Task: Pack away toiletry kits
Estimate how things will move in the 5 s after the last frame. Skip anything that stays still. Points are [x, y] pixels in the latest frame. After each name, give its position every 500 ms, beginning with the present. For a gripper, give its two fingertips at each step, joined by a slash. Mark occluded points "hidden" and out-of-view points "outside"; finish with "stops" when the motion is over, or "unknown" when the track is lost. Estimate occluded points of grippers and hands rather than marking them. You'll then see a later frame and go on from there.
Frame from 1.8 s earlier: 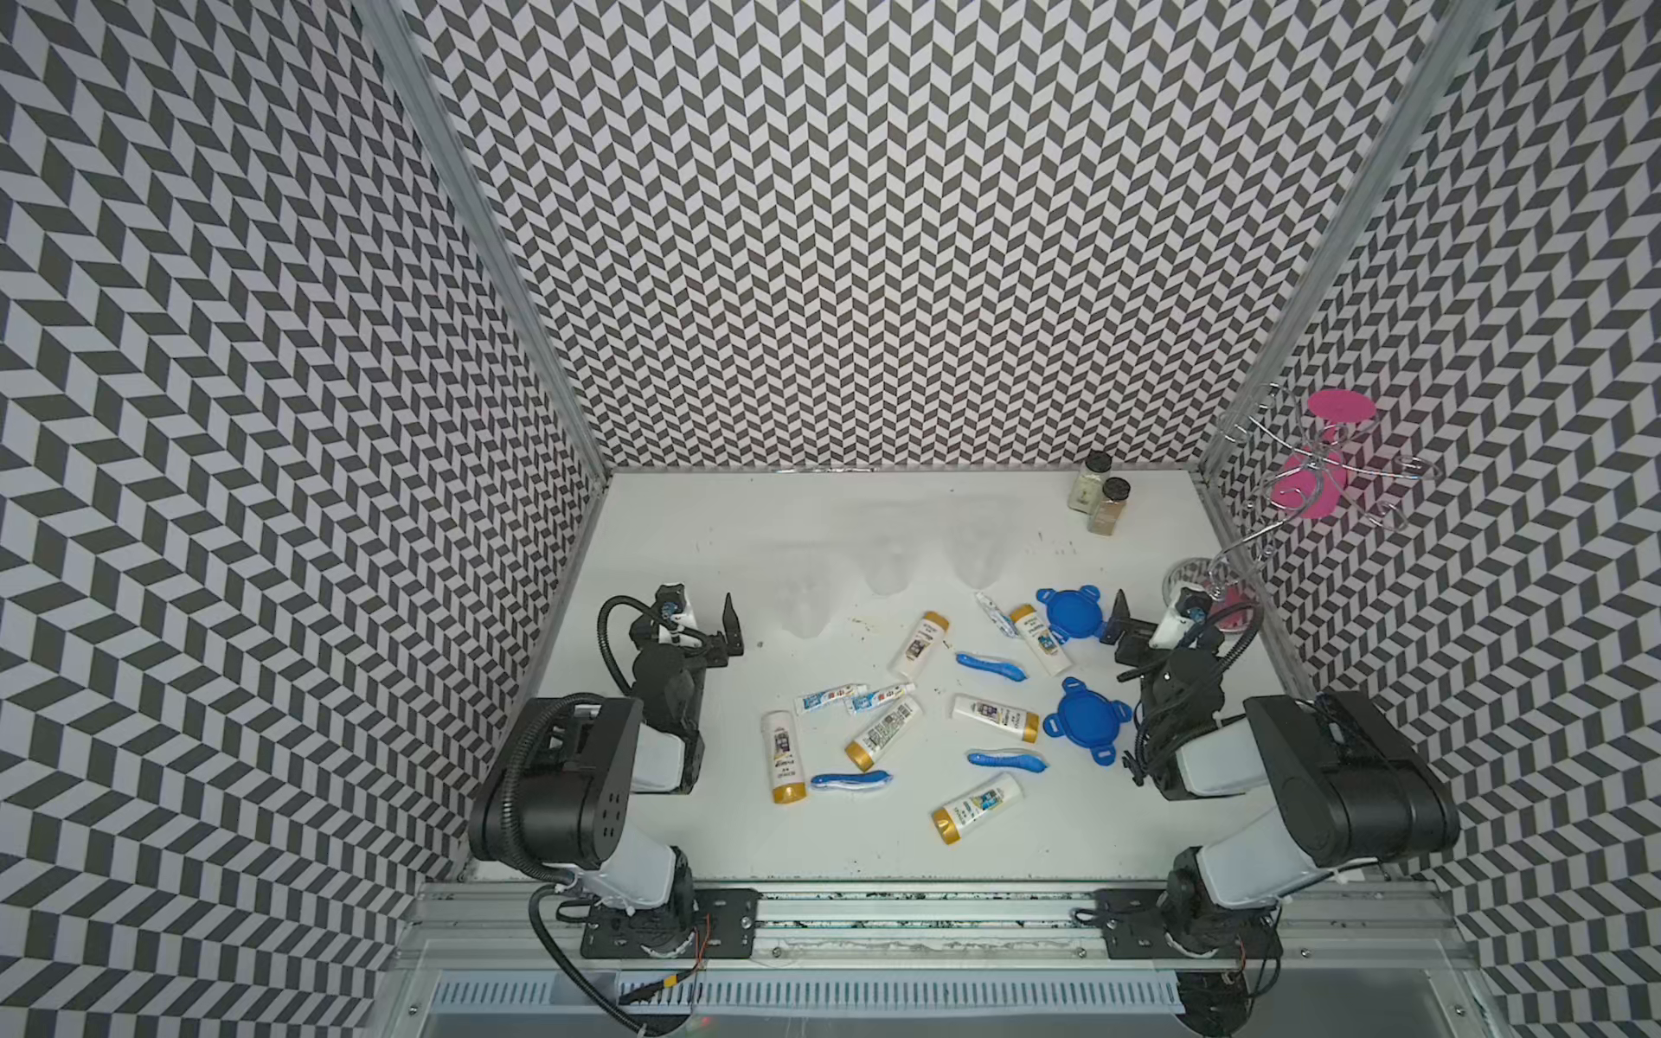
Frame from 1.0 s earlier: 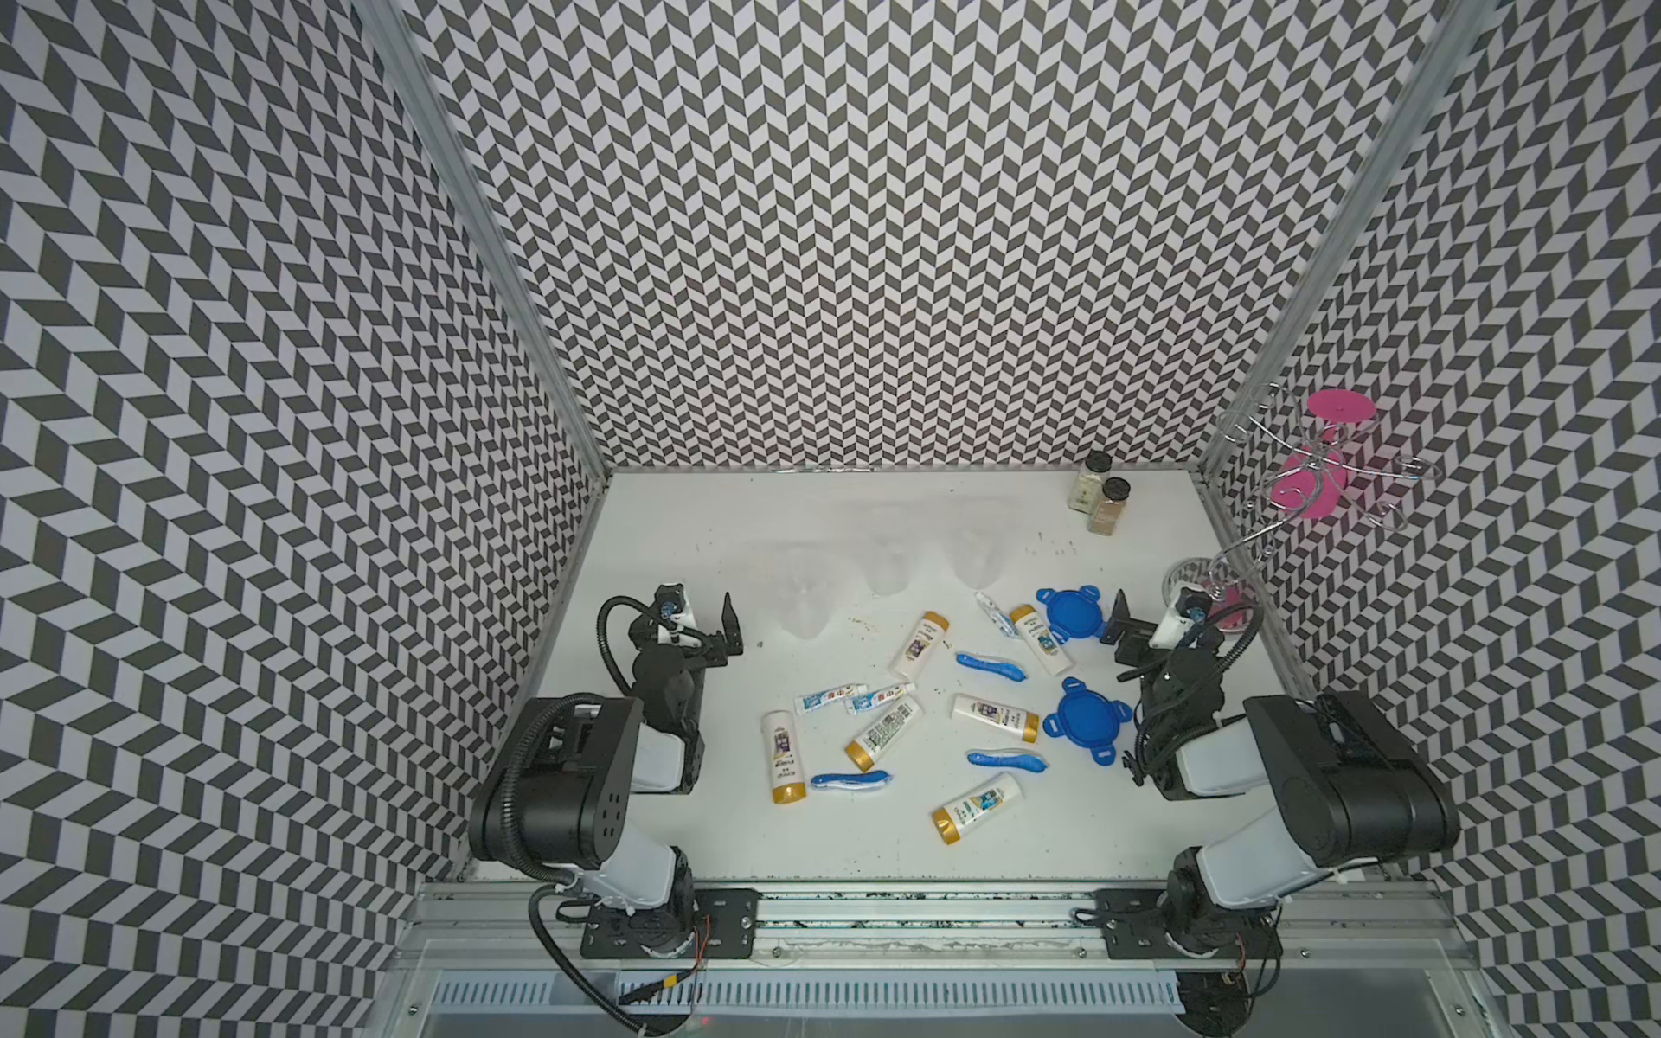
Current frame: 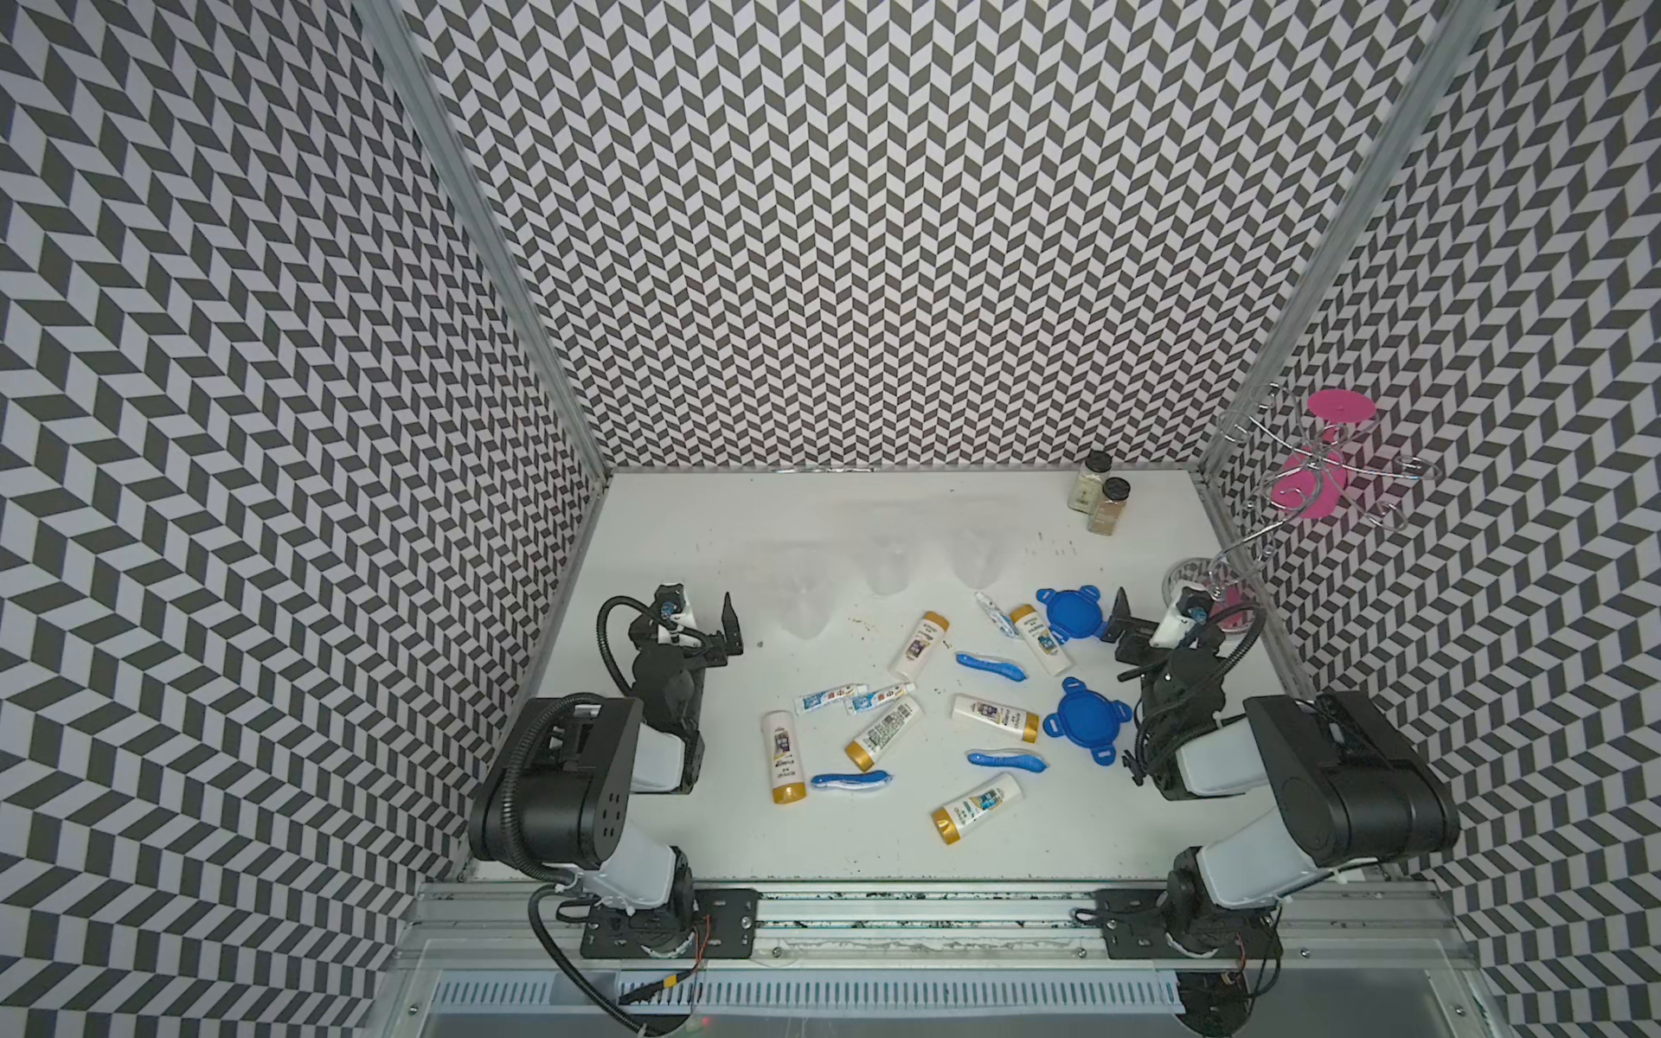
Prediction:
white bottle with orange cap: [976, 807] [976, 807] [976, 807] [976, 807] [976, 807] [977, 801] [978, 791] [931, 745] [939, 759] hidden hidden
robot's left gripper: [661, 601]/[727, 597] [657, 566]/[725, 553] [776, 588]/[846, 595] [918, 734]/[968, 789] [939, 769]/[977, 825] [959, 791]/[986, 836] [971, 786]/[985, 809] [902, 736]/[931, 756] [930, 792]/[967, 826] [937, 763]/[972, 798] [971, 723]/[1006, 761]
robot's right gripper: [1119, 591]/[1187, 606] [1106, 560]/[1177, 570] [1037, 577]/[1102, 575] [1052, 619]/[1110, 624] [1068, 617]/[1128, 630] [1075, 619]/[1133, 634] [1091, 606]/[1150, 622] stops

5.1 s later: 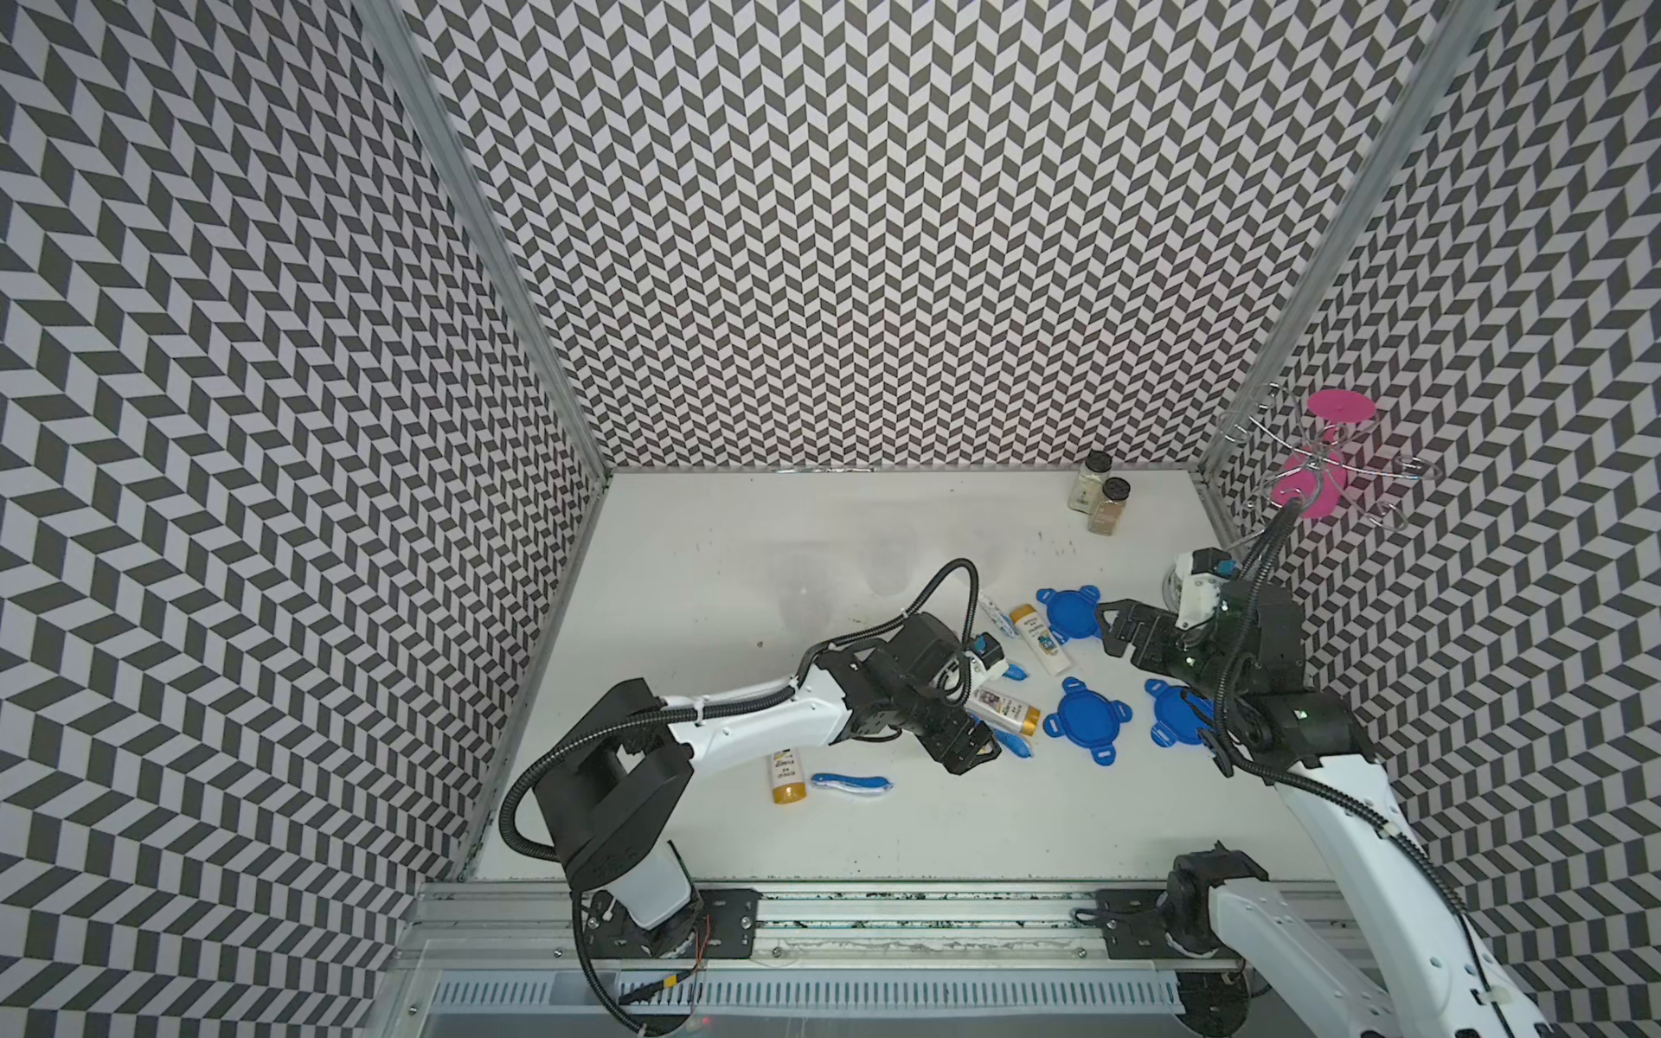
white bottle with orange cap: hidden [950, 740] [950, 741] [948, 742] [941, 730] [916, 641] [918, 635] [914, 633] [907, 624] [841, 555] [805, 536]
robot's left gripper: [963, 715]/[998, 755] [933, 706]/[967, 745] [935, 732]/[963, 773] [933, 746]/[949, 769] [925, 763]/[941, 781] [910, 649]/[929, 662] [910, 640]/[929, 654] [906, 648]/[924, 662] [901, 640]/[919, 653] [770, 610]/[825, 604] [725, 651]/[777, 625]
robot's right gripper: [1097, 609]/[1157, 626] [1097, 614]/[1156, 633] [1095, 615]/[1153, 635] [1093, 615]/[1151, 635] [1089, 622]/[1144, 643] [1018, 638]/[1044, 643] [945, 639]/[961, 639] [916, 630]/[924, 629] [906, 621]/[910, 622] [843, 532]/[851, 527] [790, 519]/[801, 512]

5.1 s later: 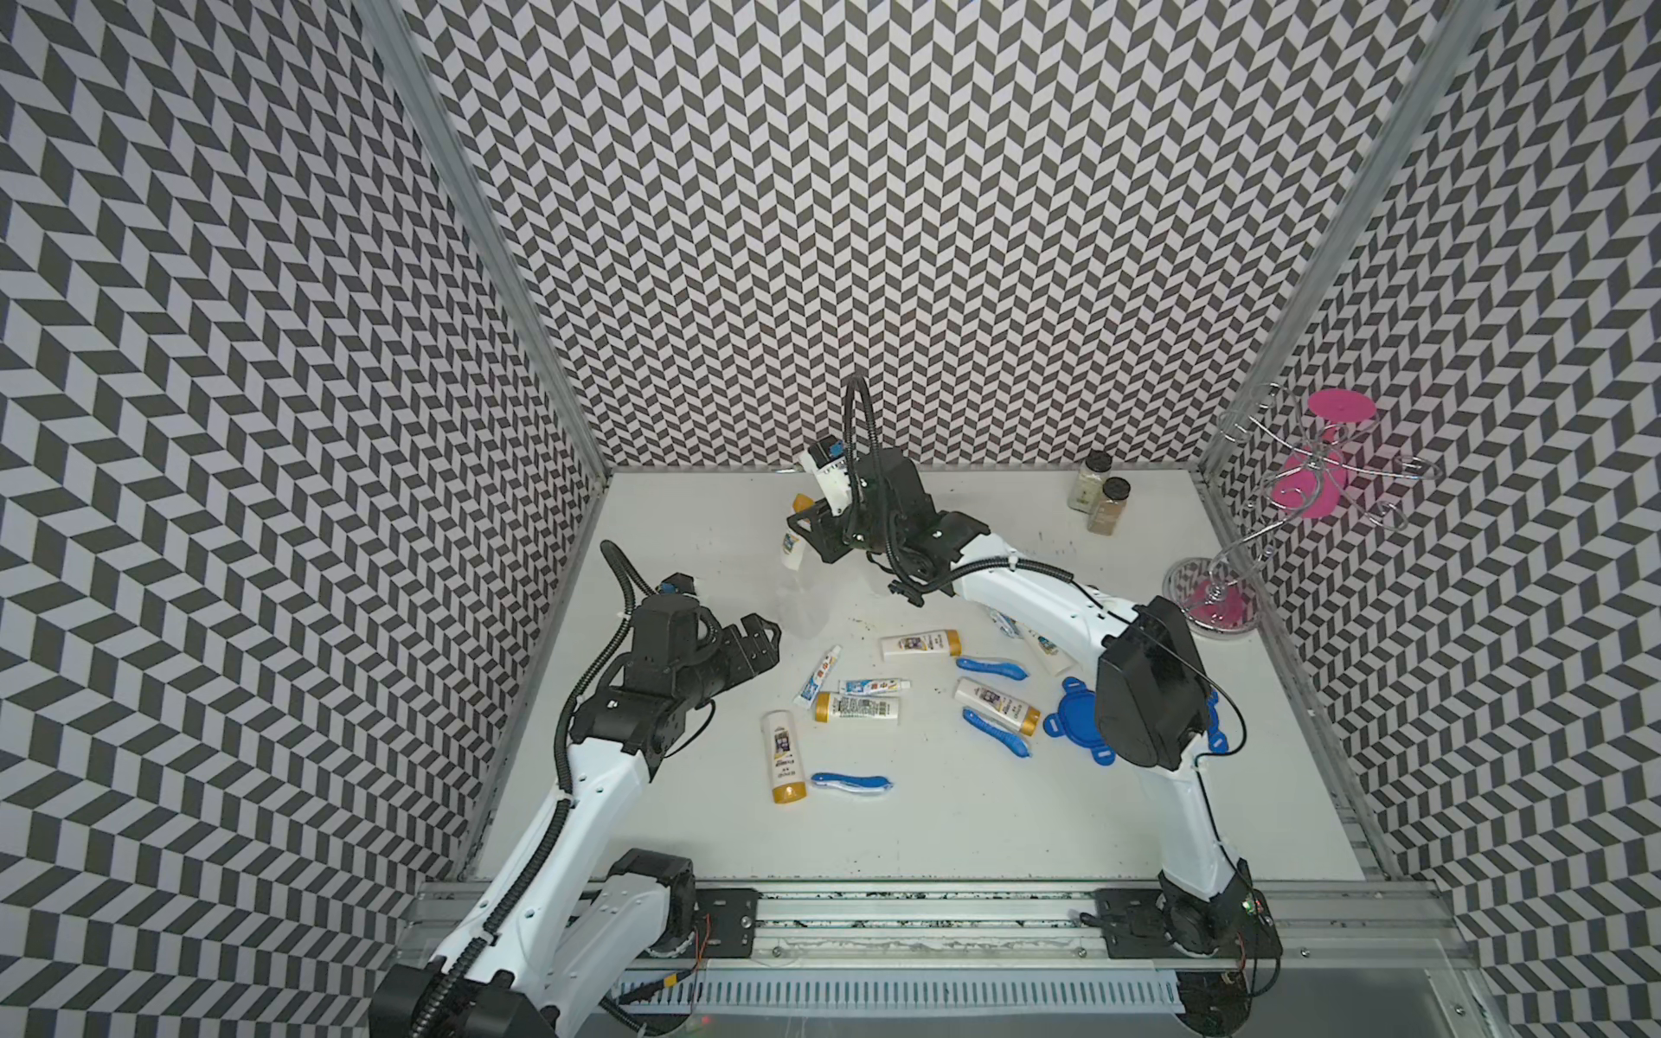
white bottle with orange cap: [799, 535] [797, 563] [805, 589] stops
white bottle with orange cap: [784, 755] [784, 755] [784, 755] [786, 755] hidden [828, 747] [829, 749] [833, 755] hidden hidden [876, 680]
blue folding toothbrush: [851, 781] [851, 781] [851, 781] [851, 781] [893, 766] stops
robot's left gripper: [724, 656]/[776, 629] [723, 668]/[775, 642] [741, 714]/[789, 688] [770, 756]/[820, 732] [853, 776]/[904, 760] [805, 715]/[864, 709] [806, 753]/[866, 754] [823, 777]/[873, 783] [835, 796]/[861, 799] [835, 769]/[857, 770] [863, 709]/[880, 715]
robot's right gripper: [789, 520]/[801, 513] [787, 553]/[799, 544] [786, 562]/[807, 544] [809, 531]/[843, 506] [938, 547]/[977, 525] [953, 634]/[1002, 605] [952, 651]/[1002, 629] [962, 640]/[1014, 622] [965, 646]/[1017, 629] [967, 691]/[1012, 670] [928, 717]/[937, 689]

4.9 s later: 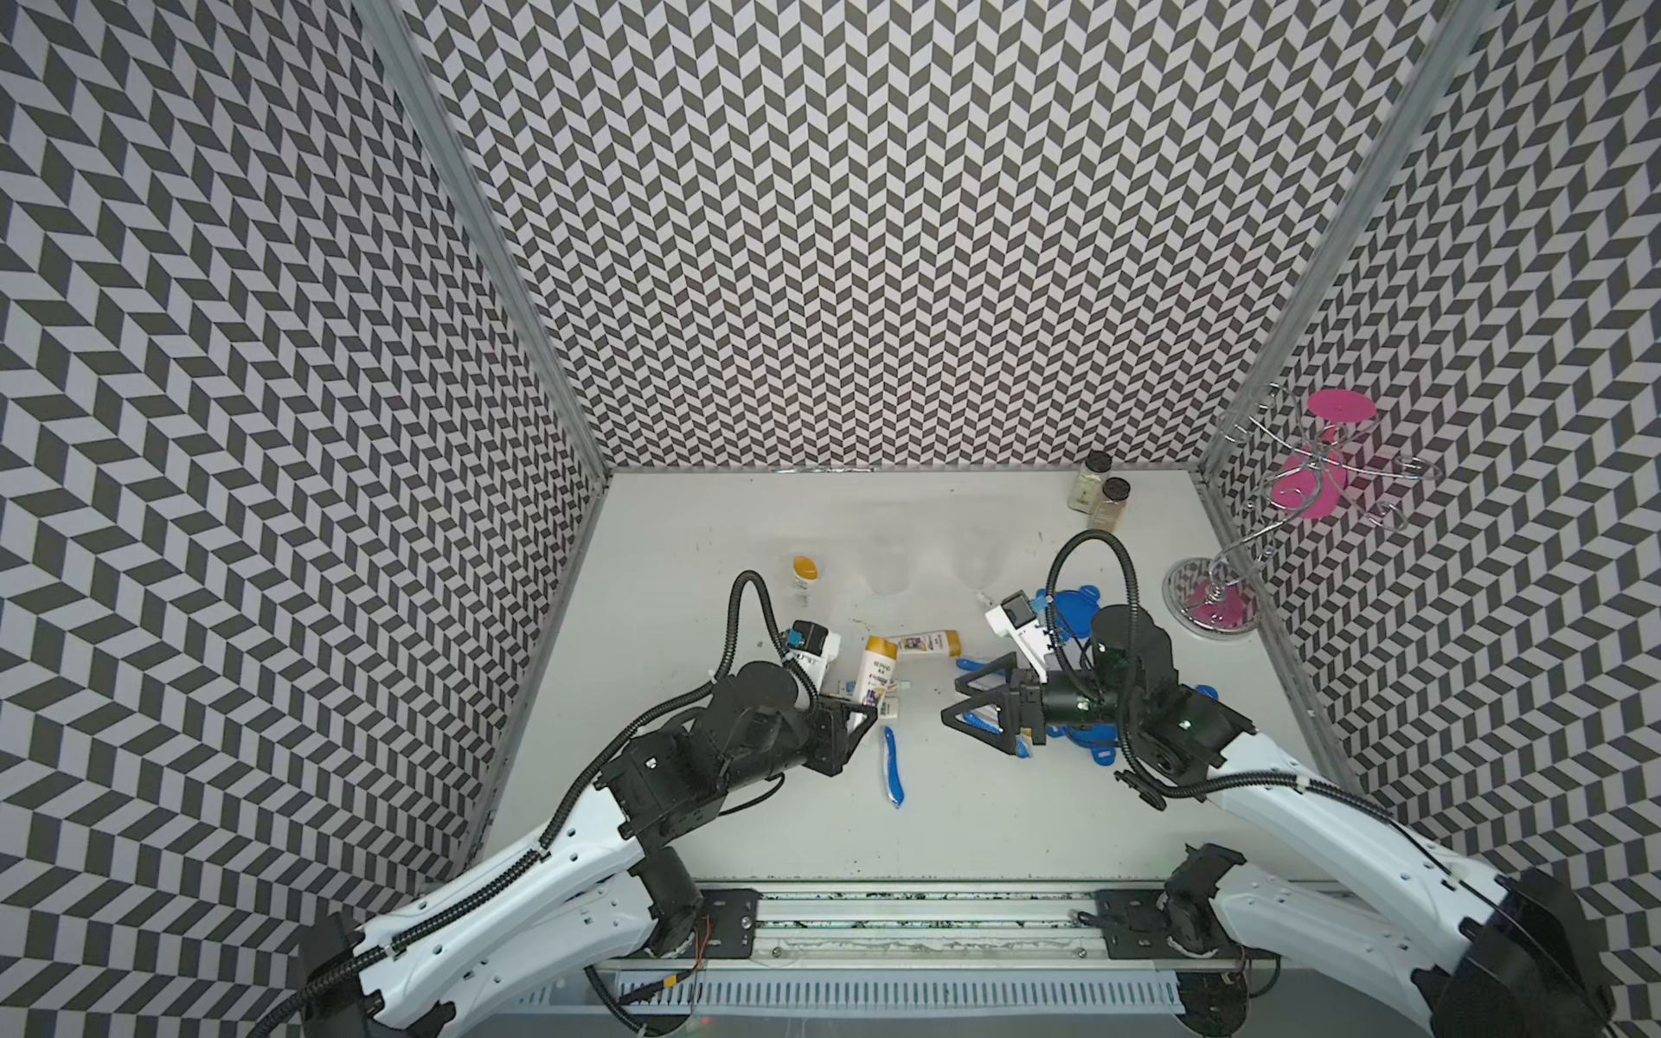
white bottle with orange cap: [872, 680] [890, 682] [869, 635] [835, 568] [799, 548] [800, 560] [799, 585] [797, 602] stops
robot's left gripper: [857, 707]/[874, 712] [876, 709]/[890, 715] [879, 706]/[891, 713] [758, 671]/[813, 658] [741, 701]/[798, 685] [745, 699]/[802, 684] [748, 696]/[803, 680] [793, 702]/[846, 696] [858, 753]/[917, 764] [865, 763]/[922, 776] [875, 769]/[918, 781]
robot's right gripper: [942, 717]/[954, 689] [889, 718]/[892, 693] [875, 691]/[874, 685] [819, 550]/[827, 543] [779, 542]/[790, 535] [789, 555]/[801, 547] [781, 566]/[804, 548] [827, 516]/[871, 490] [992, 616]/[1052, 609] [1009, 626]/[1067, 625] [1012, 628]/[1070, 627]

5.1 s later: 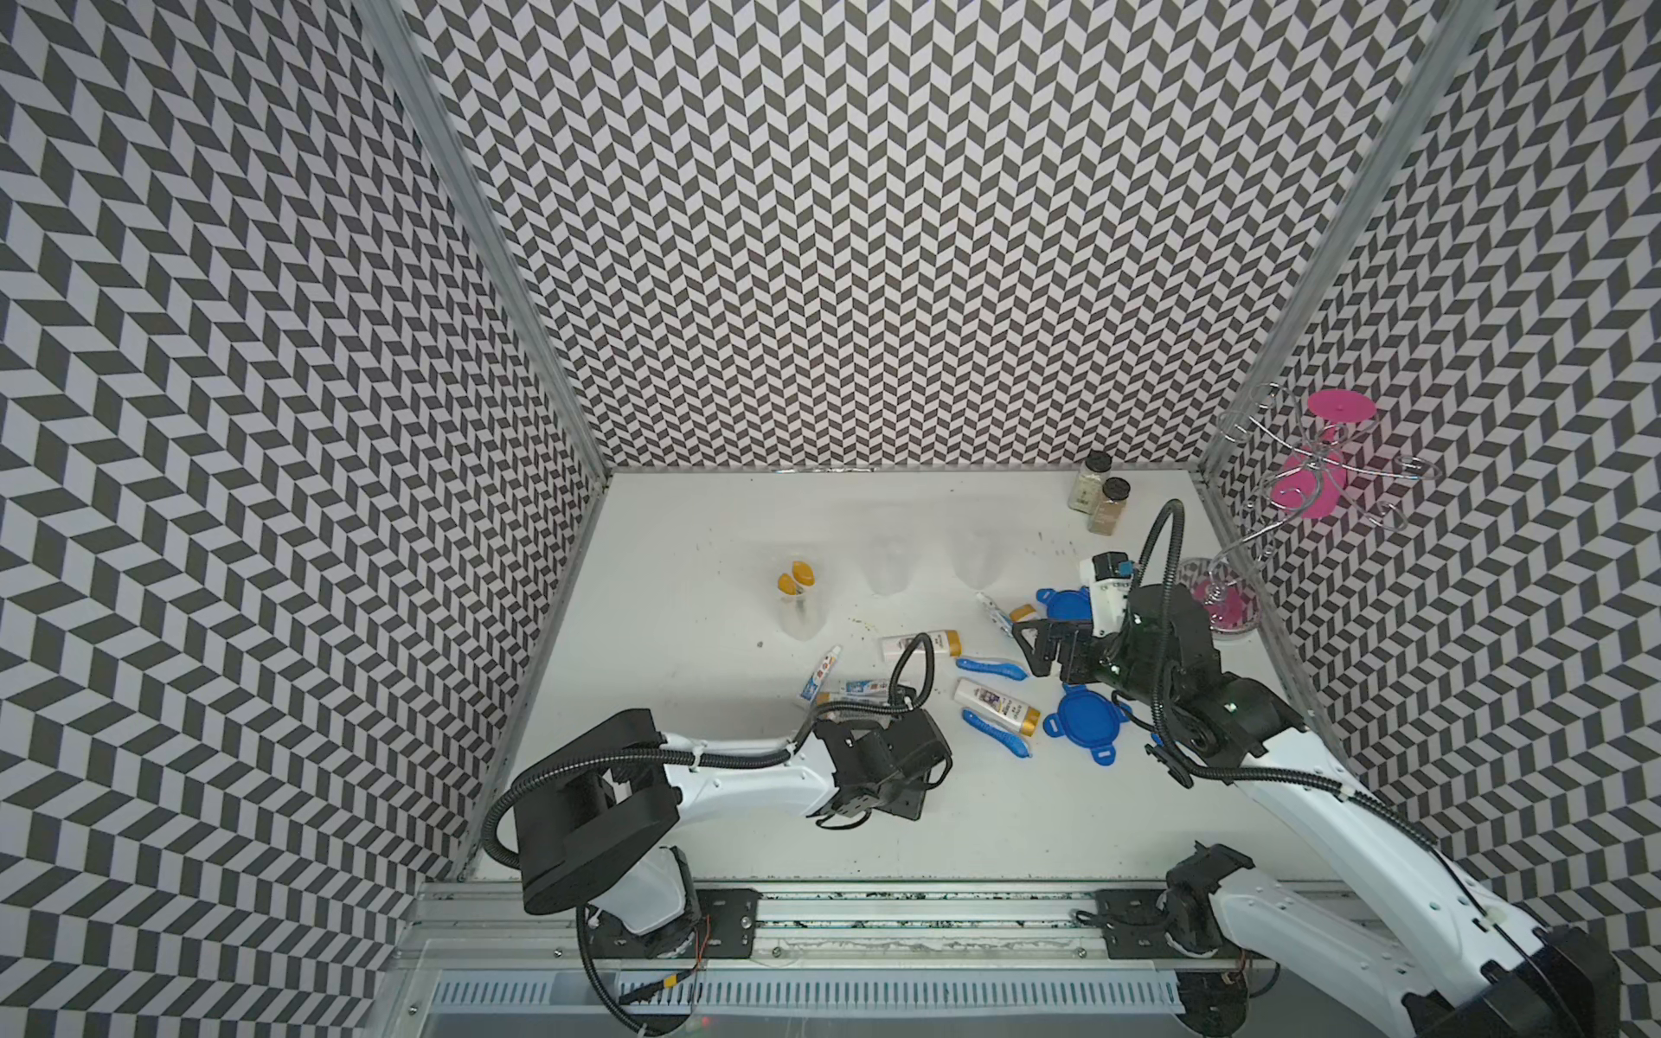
blue folding toothbrush: hidden hidden [875, 693] [872, 686] [868, 676] [858, 657] [829, 607] [799, 558] [807, 584] [812, 607] [815, 605]
robot's left gripper: [879, 779]/[918, 791] [882, 785]/[897, 789] [855, 731]/[871, 733] [865, 702]/[879, 706] [868, 703]/[882, 708] [800, 675]/[857, 676] [725, 694]/[783, 666] [728, 696]/[787, 671] [743, 689]/[799, 666] [764, 687]/[809, 669] [796, 684]/[838, 677]
robot's right gripper: [1014, 628]/[1072, 627] [1019, 633]/[1077, 631] [987, 688]/[1024, 681] [901, 708]/[911, 691] [871, 675]/[875, 668] [841, 607]/[845, 603] [794, 535]/[801, 530] [786, 537]/[793, 532] [794, 558]/[802, 552] [793, 559]/[813, 543] [878, 537]/[914, 518]

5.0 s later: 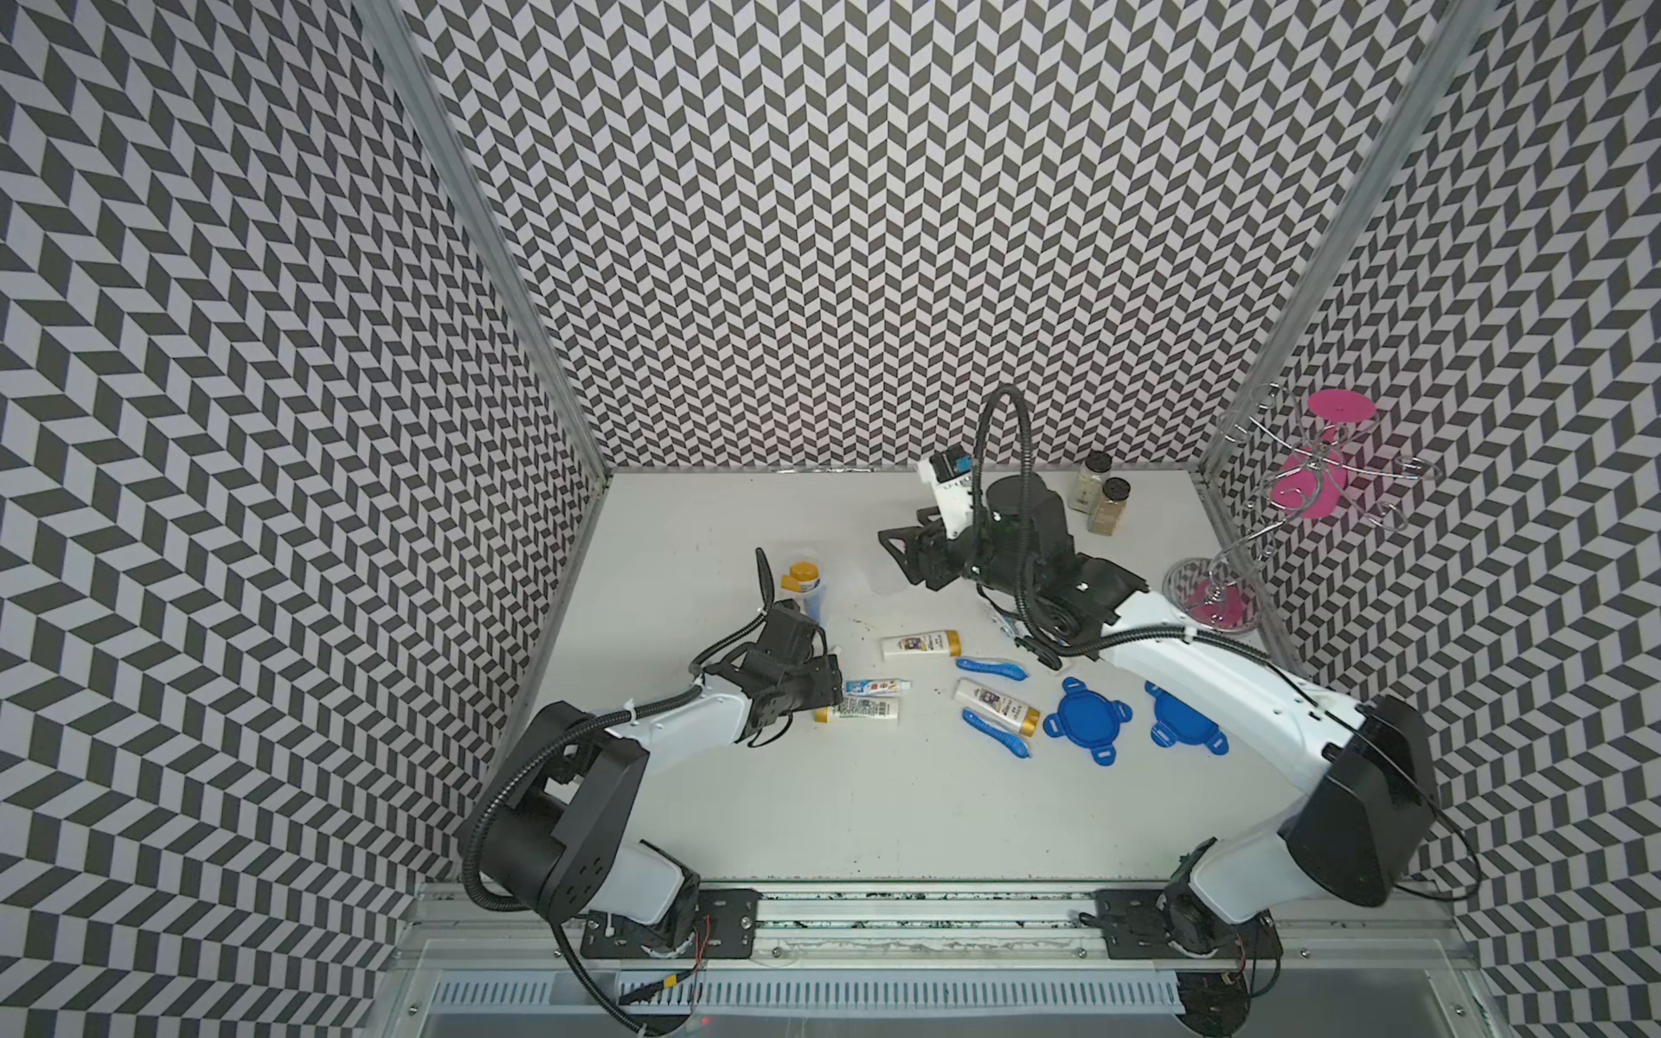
small toothpaste tube: hidden hidden hidden [852, 648] [854, 657] [852, 657] [825, 599] [812, 570] [810, 569] [815, 589] [813, 599]
robot's left gripper: [796, 684]/[838, 677] [813, 676]/[841, 677] [827, 684]/[833, 684] [846, 663]/[849, 664] [853, 672]/[856, 673] [857, 675]/[860, 676] [758, 667]/[813, 656] [728, 694]/[781, 670] [732, 696]/[785, 675] stops
robot's right gripper: [878, 537]/[914, 518] [926, 559]/[964, 542] [956, 586]/[994, 572] [917, 663]/[944, 653] [858, 661]/[872, 650] [843, 652]/[846, 650] [816, 574]/[820, 571] [794, 538]/[800, 535] [801, 532]/[807, 529] [801, 561]/[815, 552] [788, 542]/[824, 520]

